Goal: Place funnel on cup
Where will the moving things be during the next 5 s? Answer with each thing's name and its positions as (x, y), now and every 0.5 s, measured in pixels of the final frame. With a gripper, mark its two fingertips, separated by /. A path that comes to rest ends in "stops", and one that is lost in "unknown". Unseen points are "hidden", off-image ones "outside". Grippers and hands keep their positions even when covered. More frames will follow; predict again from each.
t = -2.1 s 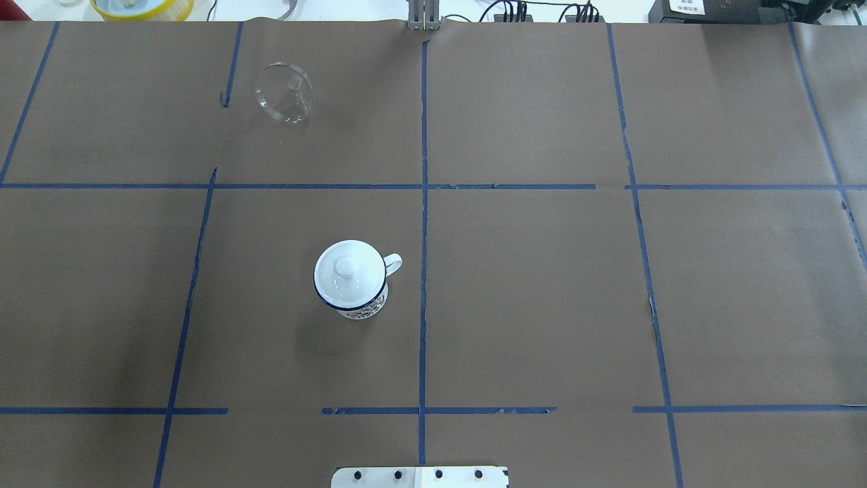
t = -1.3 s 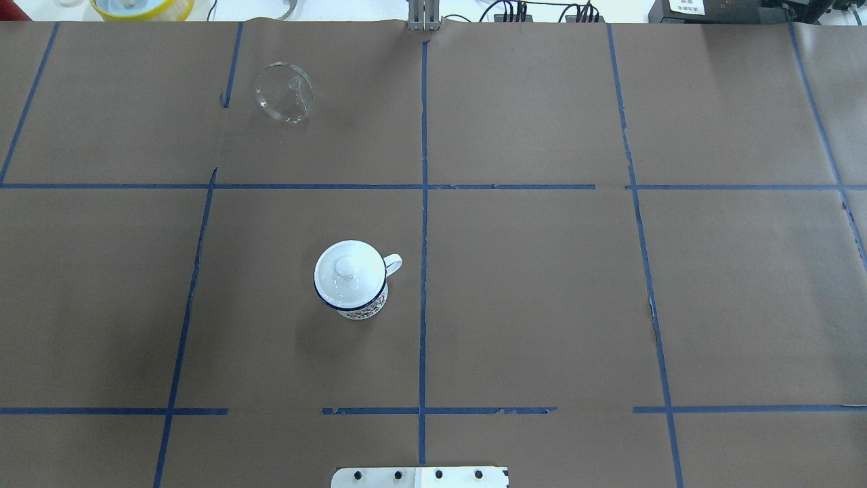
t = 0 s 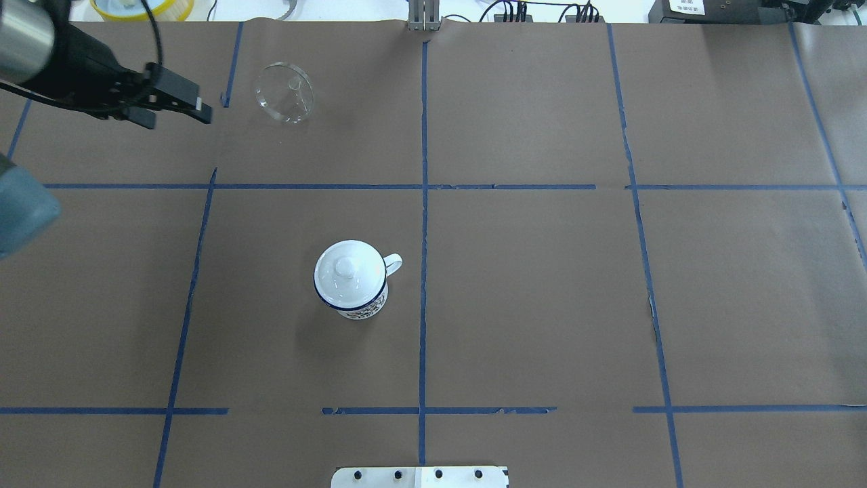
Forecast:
white enamel lid: (348, 272) (348, 272) (348, 272) (348, 272) (348, 272) (348, 272) (320, 259) (289, 245) (248, 251) (234, 263) (238, 269)
robot's left gripper: (159, 122)/(211, 117) (281, 196)/(339, 188) (310, 241)/(369, 233) (314, 255)/(371, 248) (320, 264)/(374, 257) (332, 264)/(364, 260) (336, 264)/(358, 261) (292, 229)/(316, 227) (203, 245)/(226, 246) (220, 252)/(240, 252) (224, 261)/(243, 262)

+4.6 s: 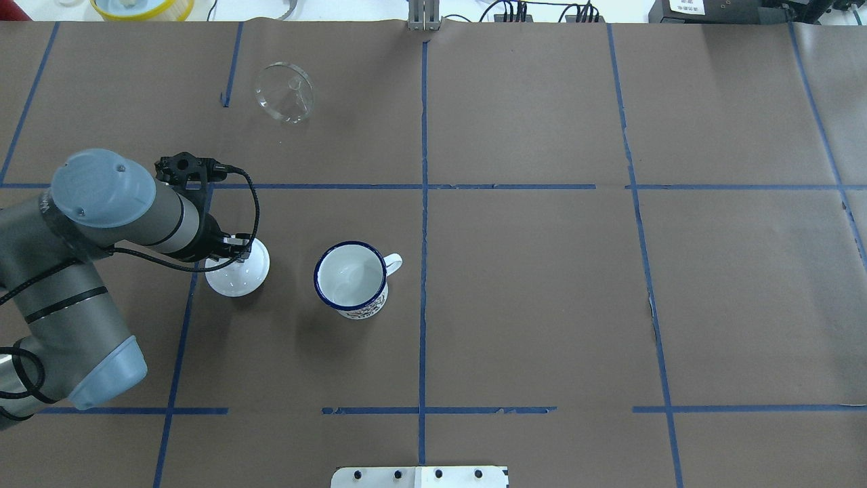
robot's left gripper: (222, 255)/(242, 256) (225, 261)/(244, 262) (221, 262)/(253, 263) (230, 226)/(281, 210) (261, 150)/(287, 105) (284, 114)/(290, 64) (284, 103)/(285, 55) (288, 89)/(287, 50) (285, 69)/(285, 58) (283, 66)/(283, 58) (287, 43)/(287, 41)

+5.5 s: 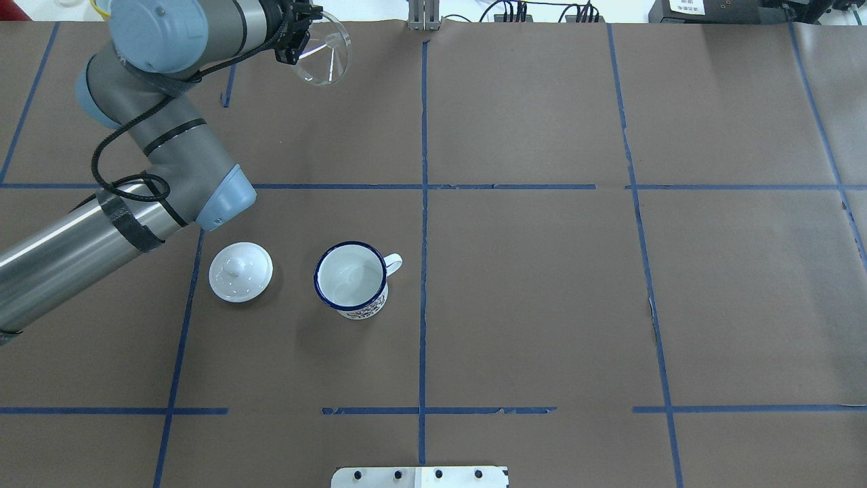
clear glass funnel: (318, 49) (325, 92) (320, 176) (323, 241) (338, 257) (345, 268) (345, 271) stops
robot's left gripper: (322, 13)/(322, 11) (333, 42)/(334, 40) (344, 155)/(346, 153) (353, 218)/(355, 217) (367, 238)/(369, 237) (375, 248)/(377, 248) (375, 253)/(377, 253) (374, 258)/(376, 257) (362, 257)/(394, 244) (244, 177)/(309, 168) (0, 87)/(67, 98)

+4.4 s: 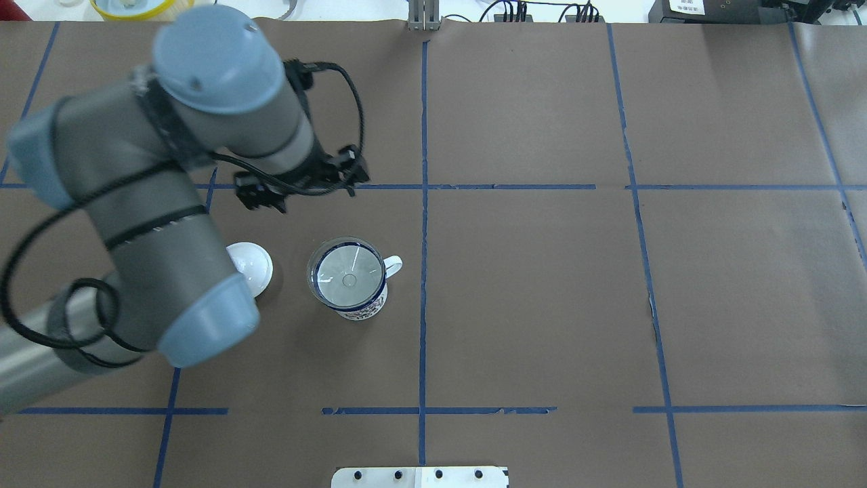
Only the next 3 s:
robot's left gripper: (291, 208)/(352, 193) (74, 98)/(141, 104) outside outside outside outside outside

